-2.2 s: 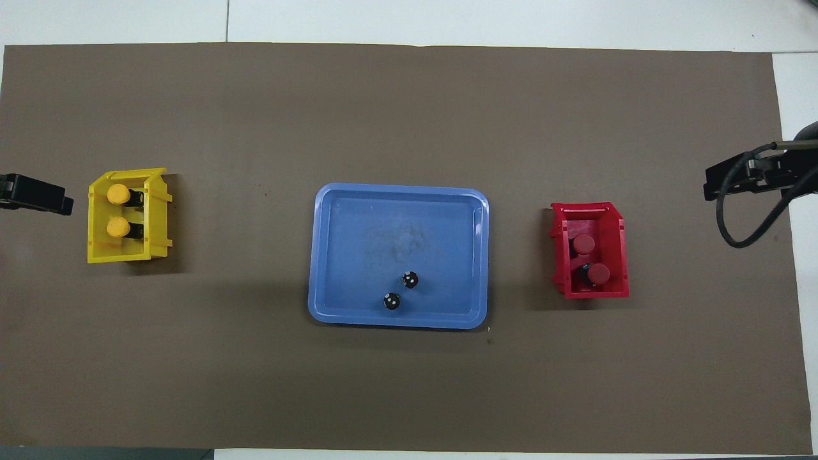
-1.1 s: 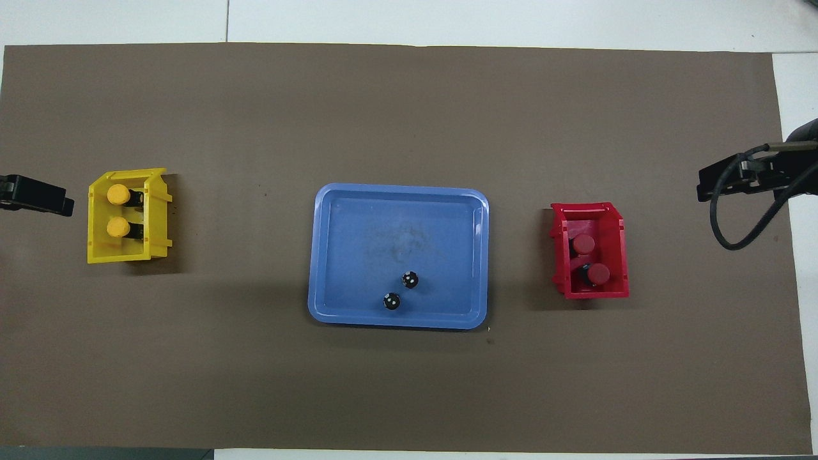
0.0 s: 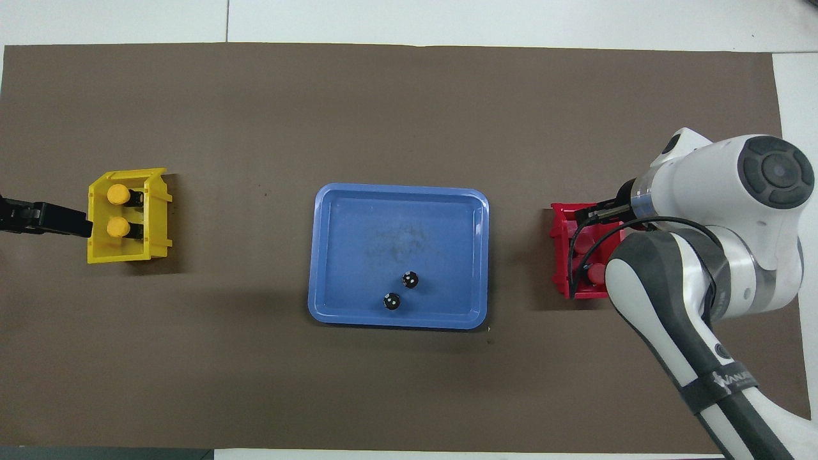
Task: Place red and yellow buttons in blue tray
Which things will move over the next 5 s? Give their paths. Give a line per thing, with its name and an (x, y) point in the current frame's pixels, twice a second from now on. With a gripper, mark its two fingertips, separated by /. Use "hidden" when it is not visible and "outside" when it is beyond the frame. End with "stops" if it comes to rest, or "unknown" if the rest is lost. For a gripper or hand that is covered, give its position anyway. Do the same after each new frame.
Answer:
red button: (582, 244) (582, 244) (582, 244) (582, 244) (582, 244) (582, 244) (582, 244) (582, 244) (583, 239) (587, 227) hidden
robot's left gripper: (81, 228)/(15, 225) (90, 235)/(26, 236) (90, 237)/(27, 238) (87, 237)/(24, 239) (88, 237)/(24, 239) (88, 237)/(25, 239) (88, 237)/(25, 239) (87, 235)/(24, 237) (87, 235)/(24, 237) (70, 223)/(14, 225) (118, 184)/(79, 185)
robot's right gripper: (620, 206)/(583, 215) (614, 224)/(582, 239) (606, 228)/(576, 247) (605, 231)/(577, 250) (604, 231)/(577, 249) (602, 234)/(576, 251) (597, 235)/(575, 250) (594, 235)/(572, 250) (590, 235)/(573, 246) (581, 210)/(559, 219) (441, 229)/(419, 231)

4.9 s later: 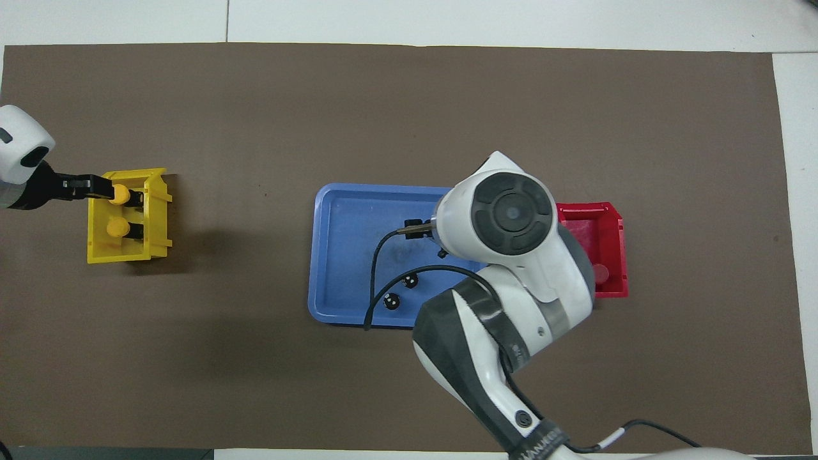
red button: (594, 273) (594, 273) (594, 273) hidden (594, 273) (594, 273) (594, 273) (594, 273) (594, 273) (595, 259) (506, 236)
yellow button: (124, 195) (124, 195) (124, 195) (124, 195) (124, 190) (130, 167) (290, 206) hidden (368, 233) stops
robot's left gripper: (103, 193)/(62, 194) (131, 179)/(95, 181) (124, 183)/(88, 185) (130, 189)/(97, 191) (116, 179)/(94, 180) (196, 161)/(171, 163) (340, 202)/(318, 206) (372, 227)/(352, 230) (369, 223)/(321, 232) (241, 189)/(188, 197) (144, 188)/(93, 190)
robot's right gripper: (463, 223)/(440, 226) (428, 230)/(408, 232) (450, 218)/(403, 220) (581, 227)/(533, 227) (622, 251)/(586, 251) (611, 261)/(579, 261) (609, 266)/(578, 267) (607, 269)/(579, 270) (603, 271)/(583, 272) (603, 243)/(580, 245) (506, 218)/(483, 217)

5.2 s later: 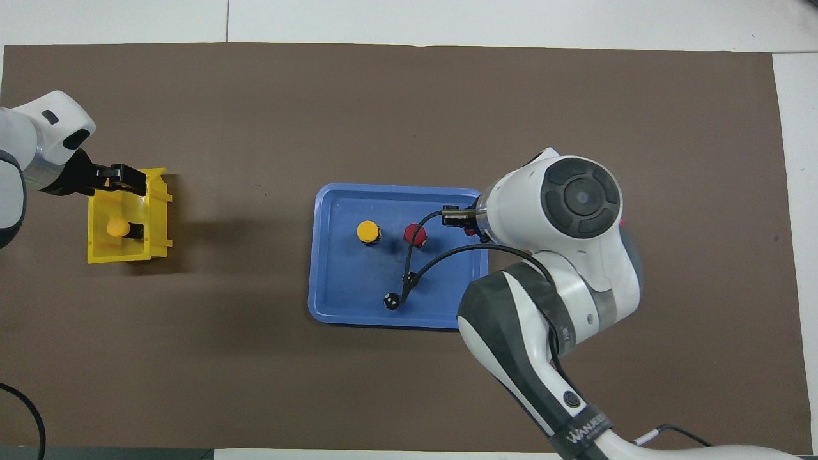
red button: (473, 229) (460, 240) stops
yellow button: (124, 229) (124, 229) (124, 229) (124, 229) (123, 228) (121, 218) (273, 228) (320, 235) (329, 236) stops
robot's left gripper: (137, 188)/(88, 188) (132, 204)/(91, 202) (129, 216)/(88, 215) (133, 222)/(94, 221) (124, 222)/(103, 222) (113, 205)/(88, 203) (279, 217)/(255, 220) (322, 224)/(301, 228) (330, 228)/(309, 232) (338, 231)/(305, 236) (315, 219)/(265, 224)
robot's right gripper: (481, 222)/(458, 221) (467, 240)/(446, 239) (474, 238)/(446, 236) (583, 194)/(526, 182) (778, 214)/(707, 202) outside outside/(816, 214) outside/(805, 217) outside/(795, 217) stops

